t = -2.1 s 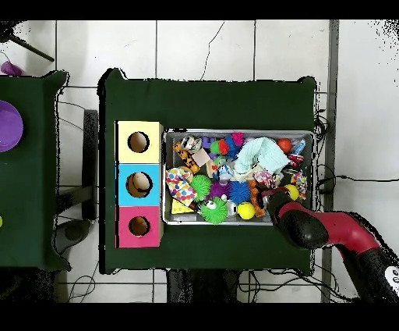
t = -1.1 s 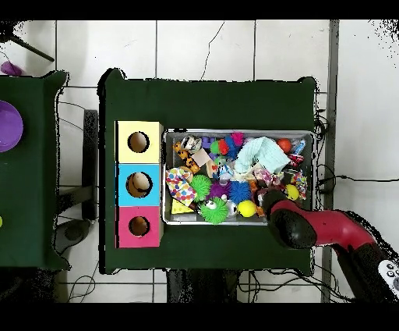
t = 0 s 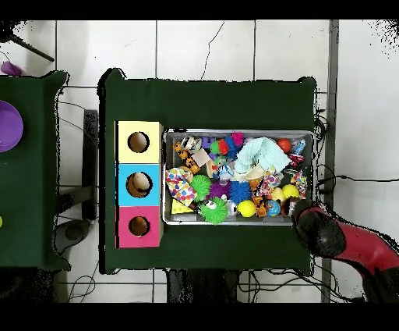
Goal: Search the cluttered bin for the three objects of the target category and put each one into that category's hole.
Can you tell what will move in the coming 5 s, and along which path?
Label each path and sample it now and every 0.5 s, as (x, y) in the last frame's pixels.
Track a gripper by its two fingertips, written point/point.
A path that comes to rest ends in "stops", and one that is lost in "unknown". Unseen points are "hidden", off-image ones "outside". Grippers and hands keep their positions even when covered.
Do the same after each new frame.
polka-dot cloth: (299, 185) (299, 182) (298, 180) (297, 180) (291, 182) stops
gripper: (297, 197)/(297, 197) (311, 189)/(311, 189) (313, 180)/(313, 180) (306, 175)/(306, 175) (287, 180)/(287, 180) (286, 193)/(286, 193) (285, 208)/(285, 208) (277, 210)/(277, 210) (282, 207)/(282, 207) (286, 208)/(286, 208) (294, 206)/(294, 206)

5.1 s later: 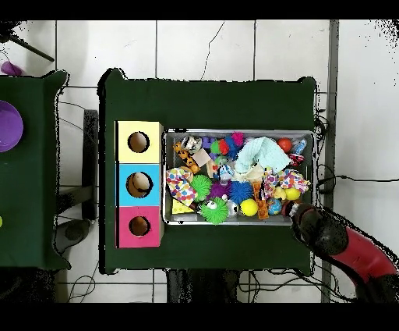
gripper: (296, 205)/(296, 205) (304, 198)/(304, 198) (301, 196)/(301, 196) (296, 193)/(296, 193) (294, 194)/(294, 194) (294, 193)/(294, 193) (283, 196)/(283, 196) (277, 193)/(288, 197) (277, 193)/(288, 196) (277, 190)/(287, 194) (280, 190)/(283, 191)

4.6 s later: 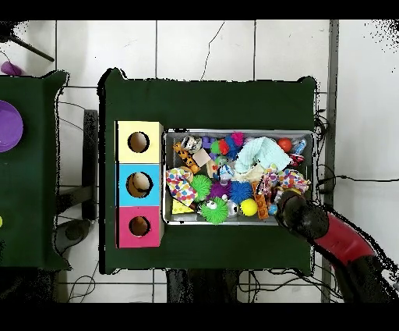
gripper: (276, 190)/(287, 194) (283, 188)/(283, 188) (285, 184)/(285, 184) (293, 188)/(293, 188) (312, 193)/(312, 193) (314, 192)/(314, 192) (303, 186)/(303, 186) (290, 183)/(290, 183) (280, 183)/(280, 183) (268, 180)/(279, 184) (269, 176)/(278, 182)

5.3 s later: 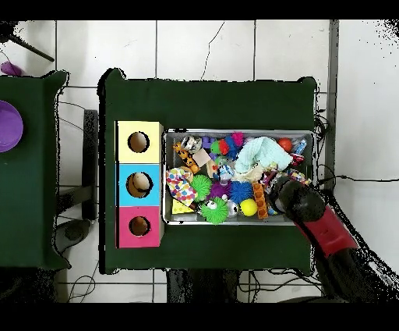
polka-dot cloth: (269, 175) (271, 175) (271, 175) (267, 174) (259, 172) (253, 172) (242, 170) (225, 171) (211, 171) (208, 174) (213, 177)
white toy robot: hidden (274, 185) (274, 186) (269, 186) (258, 185) (251, 185) (239, 184) (222, 184) (207, 184) (206, 186) (217, 187)
long orange block: (261, 200) (261, 200) (261, 200) (258, 201) (254, 200) (252, 199) (256, 192) (260, 189) stops
gripper: (273, 176)/(281, 183) (278, 176)/(285, 184) (278, 176)/(285, 183) (276, 176)/(282, 185) (263, 176)/(268, 186) (263, 177)/(267, 186) (249, 176)/(253, 186) (232, 178)/(234, 188) (216, 181)/(218, 192) (213, 181)/(215, 191) (225, 183)/(226, 195)

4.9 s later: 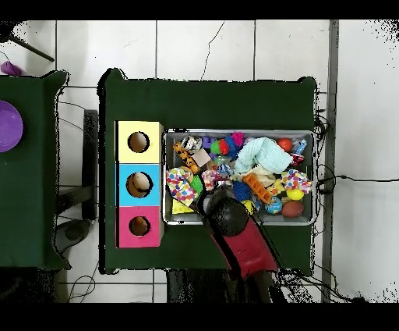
polka-dot cloth: (213, 178) (213, 175) (212, 173) (202, 166) stops
gripper: (224, 181)/(225, 193) (225, 184)/(227, 196) (239, 190)/(240, 202) (266, 200)/(268, 213) (285, 200)/(286, 212) (282, 196)/(284, 208) (274, 189)/(276, 201) (267, 184)/(270, 195) (274, 180)/(277, 190) (279, 180)/(281, 190) (277, 177)/(280, 187)

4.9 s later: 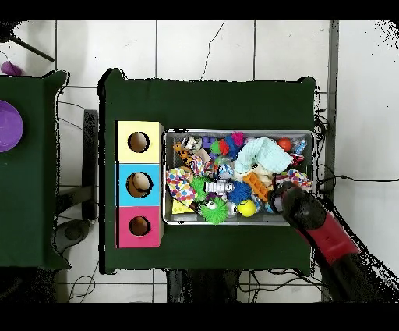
gripper: (278, 178)/(280, 188) (277, 178)/(279, 184) (270, 177)/(270, 177) (270, 175)/(270, 175) (278, 174)/(278, 174) (292, 184)/(292, 184) (301, 184)/(301, 184) (300, 191)/(300, 191) (283, 193)/(283, 193) (269, 192)/(269, 192) (266, 193)/(266, 193)

